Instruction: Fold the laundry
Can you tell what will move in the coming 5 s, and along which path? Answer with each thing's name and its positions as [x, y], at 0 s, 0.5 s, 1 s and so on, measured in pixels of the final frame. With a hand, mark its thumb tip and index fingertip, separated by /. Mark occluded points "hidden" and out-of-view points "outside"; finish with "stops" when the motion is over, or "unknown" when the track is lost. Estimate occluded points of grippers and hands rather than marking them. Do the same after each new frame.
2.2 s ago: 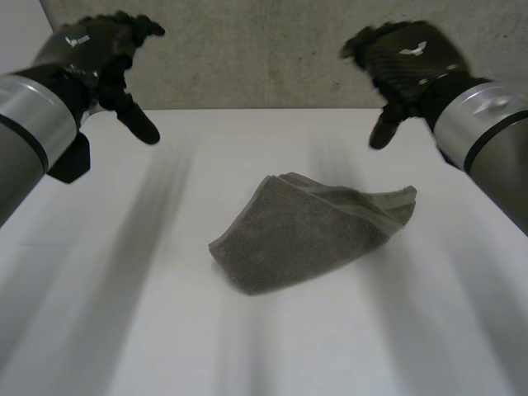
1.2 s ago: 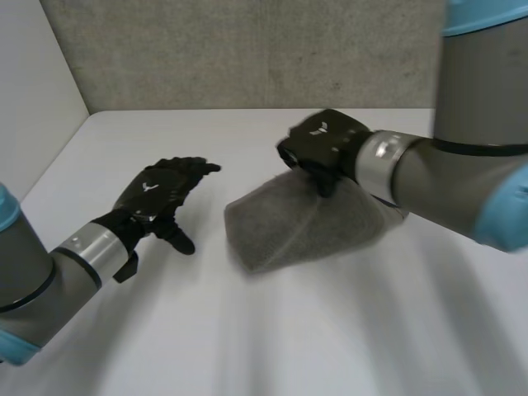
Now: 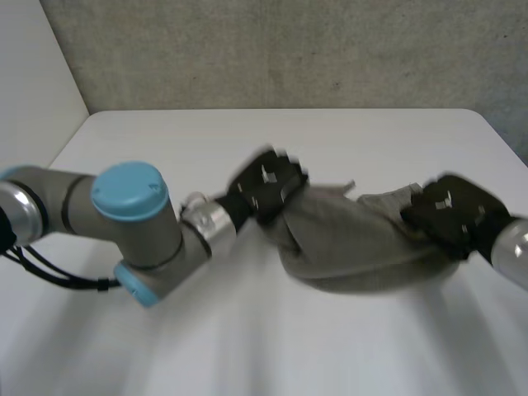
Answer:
grey towel: [359, 237] [235, 91] [254, 206] [257, 208] [257, 210] stops
left hand: [285, 213]/[305, 181] [172, 62]/[179, 40] [182, 262]/[198, 227] [158, 244]/[172, 202] [158, 246]/[172, 203] stops
right hand: [434, 245]/[408, 221] [385, 81]/[366, 49] [344, 257]/[325, 239] [384, 213]/[358, 158] [368, 227]/[336, 178] [351, 240]/[314, 199] [335, 254]/[291, 220] [332, 257]/[290, 223] [331, 261]/[289, 226] [326, 249]/[292, 220] [319, 230]/[296, 212]

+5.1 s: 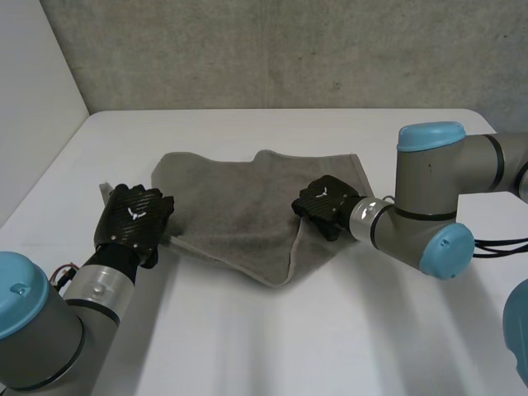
grey towel: [256, 214] [268, 222] [278, 223] [279, 226] [277, 223] [274, 212] [280, 218] [299, 251] [271, 192] [254, 157] [280, 217]
left hand: [157, 249]/[172, 205] [157, 270]/[178, 214] [148, 268]/[172, 204] [148, 254]/[177, 193] [138, 242]/[166, 191] [115, 231]/[137, 192] [100, 209]/[117, 181] [97, 171]/[110, 151] [104, 158]/[114, 139] [109, 160]/[119, 142] [107, 219]/[122, 202]
right hand: [318, 226]/[297, 210] [392, 235]/[374, 217] [427, 241]/[412, 221] [430, 245]/[415, 225] [431, 239]/[417, 219] [436, 227]/[423, 205] [445, 202]/[429, 179] [462, 160]/[436, 135] [428, 155]/[412, 132] [409, 167]/[397, 145] [450, 248]/[424, 228]

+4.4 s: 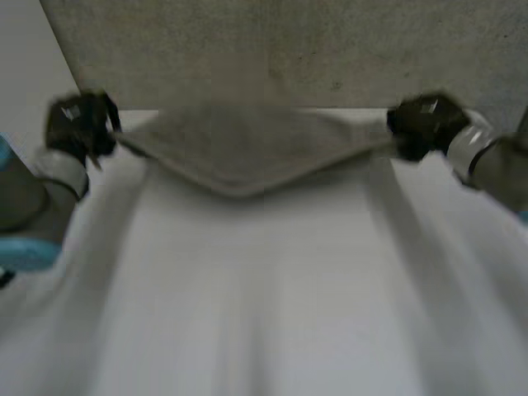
grey towel: [249, 145] [275, 205] [290, 228] [299, 224] [307, 222] stops
left hand: [109, 148]/[118, 130] [108, 207]/[121, 190] [118, 224]/[135, 197] [137, 213]/[157, 169] [147, 201]/[171, 140] [132, 200]/[157, 128] [141, 238]/[162, 173] [146, 229]/[163, 172] [145, 238]/[164, 181] stops
right hand: [401, 150]/[392, 129] [442, 232]/[418, 211] [456, 252]/[429, 223] [453, 232]/[430, 189] [454, 210]/[433, 153] [465, 205]/[445, 141] [468, 262]/[449, 219] [472, 254]/[455, 221] [497, 254]/[483, 217] [470, 253]/[456, 225] [462, 249]/[450, 227]

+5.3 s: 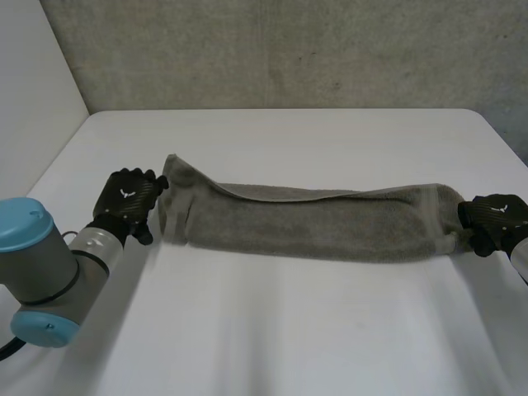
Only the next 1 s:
grey towel: [314, 220] [314, 220] [333, 218]
left hand: [148, 242]/[167, 183] [187, 240]/[200, 196] [152, 238]/[163, 210]
right hand: [475, 246]/[464, 224] [477, 246]/[465, 223] [512, 236]/[501, 210]

